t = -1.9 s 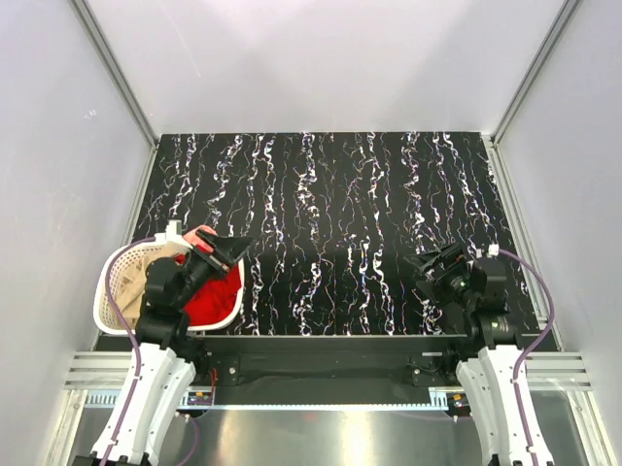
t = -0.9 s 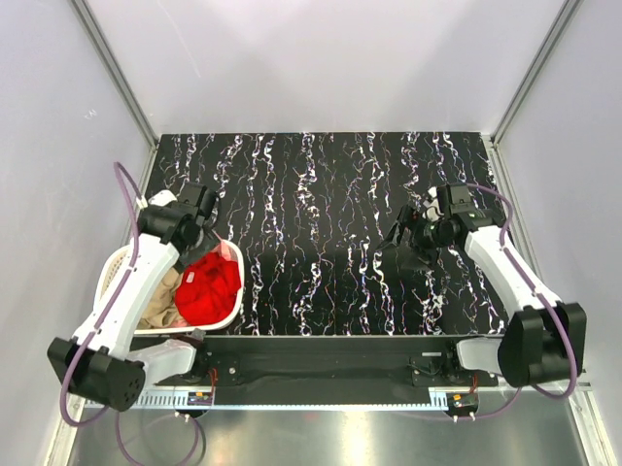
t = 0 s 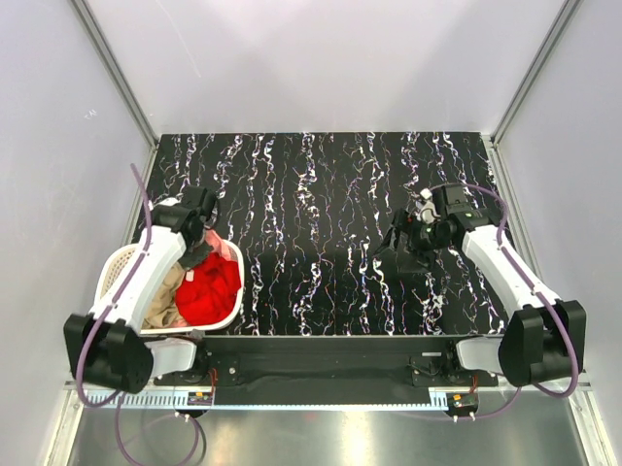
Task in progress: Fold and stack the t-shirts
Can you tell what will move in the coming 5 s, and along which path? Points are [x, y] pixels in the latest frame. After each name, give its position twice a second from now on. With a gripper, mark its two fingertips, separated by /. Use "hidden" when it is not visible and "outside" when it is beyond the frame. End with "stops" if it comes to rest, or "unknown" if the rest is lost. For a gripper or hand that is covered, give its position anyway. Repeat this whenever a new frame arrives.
red t-shirt: [207, 288] [205, 275] [251, 257] [297, 239] [325, 234] [324, 244] [326, 242] [338, 241] [357, 243] [365, 245] [366, 245]
robot's left gripper: [194, 266]/[194, 266] [189, 233]/[189, 233] [216, 98]/[216, 98] [333, 132]/[333, 132] [358, 166]/[363, 163] [274, 225]/[297, 220] [259, 255]/[277, 252] [270, 257]/[292, 257] [282, 254]/[301, 255] [269, 267]/[288, 265] [260, 272]/[281, 269]
robot's right gripper: [375, 255]/[399, 268] [341, 232]/[366, 238] [350, 230]/[378, 237] [379, 229]/[413, 237] [371, 238]/[402, 244] [350, 241]/[377, 250] [349, 246]/[351, 247] [419, 226]/[426, 232] [379, 243]/[395, 249] [344, 250]/[359, 263] [347, 254]/[351, 261]

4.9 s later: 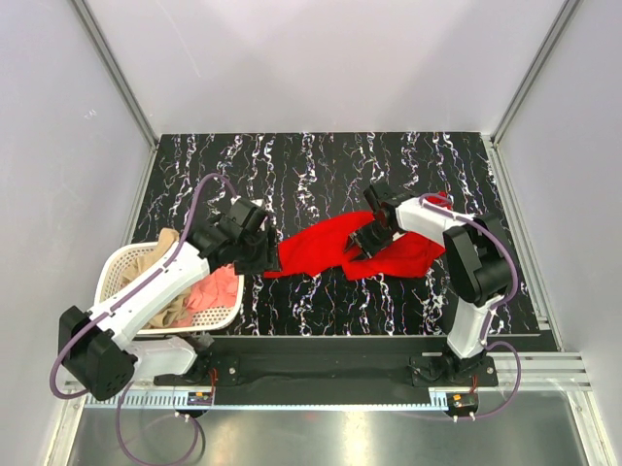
robot's left gripper: [261, 272]/[281, 269] [261, 274]/[283, 272] [259, 276]/[279, 271] [271, 290]/[291, 285] [275, 302]/[292, 298] [293, 294]/[293, 294] stops
robot's right gripper: [346, 253]/[352, 261] [350, 261]/[351, 262] [364, 260]/[364, 260] [369, 274]/[375, 278] [369, 267]/[382, 271] [354, 262]/[368, 267] [352, 270]/[362, 275] [348, 262]/[360, 268] [351, 266]/[360, 270] [353, 267]/[359, 270] [359, 272]/[359, 272]

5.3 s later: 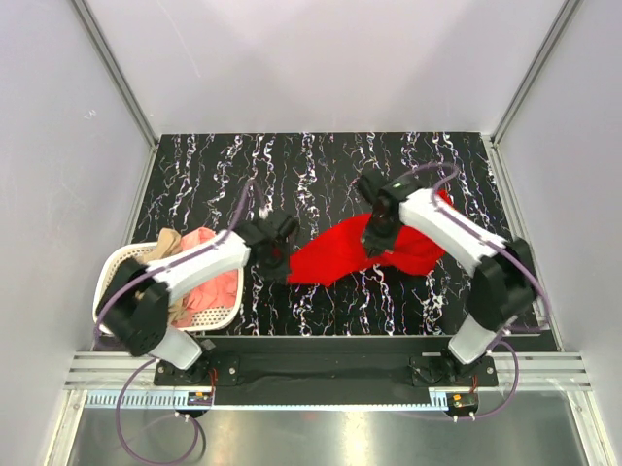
red t-shirt: [369, 245] [355, 198] [373, 172] [383, 162] [390, 154] [364, 110] [354, 52] [358, 121] [357, 210] [357, 237] [358, 240]
robot's left gripper: [285, 279]/[285, 279] [238, 149]/[238, 149] [215, 109]/[215, 109] [178, 51]/[178, 51] [178, 48]/[178, 48] [207, 6]/[207, 6] outside [214, 96]/[214, 96] [267, 254]/[267, 254] [292, 315]/[302, 319] [291, 228]/[319, 232]
robot's right gripper: [370, 255]/[370, 255] [508, 137]/[508, 137] [566, 71]/[566, 71] outside outside outside outside [544, 94]/[544, 94] [443, 250]/[443, 250] [409, 308]/[419, 314] [395, 189]/[421, 201]

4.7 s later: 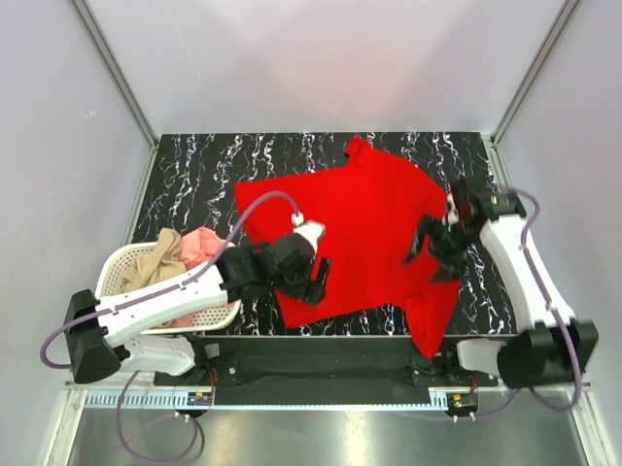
red t-shirt: [358, 240] [358, 240] [358, 240] [363, 252] [367, 258] stops
robot's left gripper: [298, 282]/[323, 293] [292, 216]/[319, 218] [283, 222]/[307, 219] [279, 246]/[302, 244] [279, 235]/[302, 235] [277, 202]/[299, 200] [260, 202]/[281, 198] [245, 197]/[265, 191] [244, 196]/[264, 189] [247, 187]/[263, 182] [254, 186]/[268, 182]
robot's right gripper: [402, 263]/[428, 278] [396, 168]/[420, 177] [413, 185]/[436, 193] [436, 235]/[460, 246] [445, 171]/[463, 183] [420, 168]/[430, 176] [417, 168]/[425, 174] [417, 171]/[422, 175] [418, 175]/[418, 175] [423, 146]/[423, 146] [426, 132]/[426, 132]

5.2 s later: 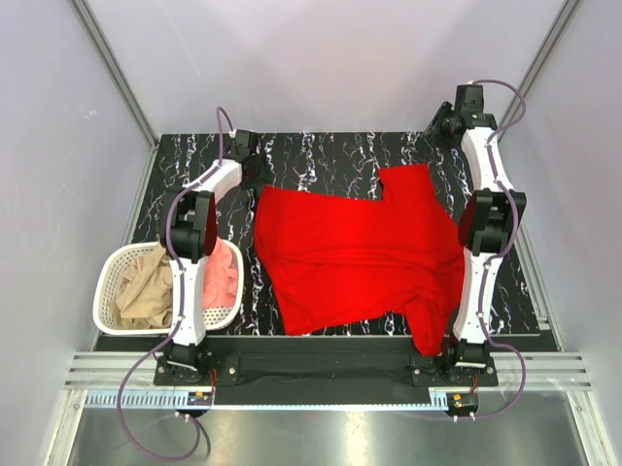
red t-shirt: [367, 255] [367, 255] [367, 255] [367, 255] [367, 255] [367, 255] [367, 255] [367, 255] [368, 255] [368, 253] [373, 226]
robot's left gripper: [256, 186]/[270, 182] [262, 186]/[271, 184] [272, 187]/[272, 187] [271, 190]/[271, 190] [265, 193]/[277, 189] [262, 196]/[278, 192] [265, 194]/[282, 190] [269, 192]/[283, 189] [274, 191]/[281, 189] [275, 187]/[275, 187] [265, 159]/[265, 159]
robot's right gripper: [423, 135]/[434, 142] [421, 159]/[438, 168] [418, 169]/[439, 177] [418, 164]/[431, 169] [419, 166]/[422, 168] [420, 166]/[420, 166] [420, 166]/[420, 166] [420, 166]/[420, 166] [420, 166]/[420, 166] [422, 163]/[422, 163] [457, 113]/[457, 113]

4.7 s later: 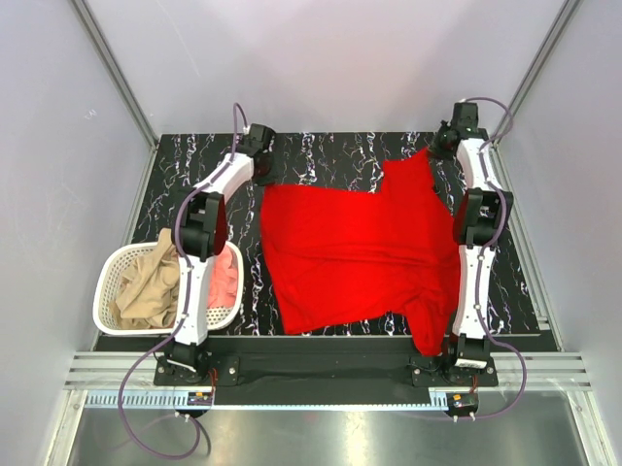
red t-shirt: [368, 251] [375, 213] [374, 140] [383, 142] [389, 158] [389, 175] [379, 125] [390, 154] [383, 202] [367, 240] [364, 243]
robot's left gripper: [270, 183]/[270, 183] [265, 143]/[265, 143] [244, 74]/[244, 74] [204, 59]/[204, 59] [148, 49]/[148, 49] [177, 12]/[177, 12] [187, 25]/[187, 25] [126, 48]/[126, 48] [203, 51]/[203, 51] [282, 132]/[282, 132] [293, 138]/[293, 138]
robot's right gripper: [429, 152]/[429, 152] [471, 88]/[471, 88] [543, 6]/[543, 6] outside outside outside outside outside outside [485, 135]/[485, 135] [476, 130]/[476, 130]

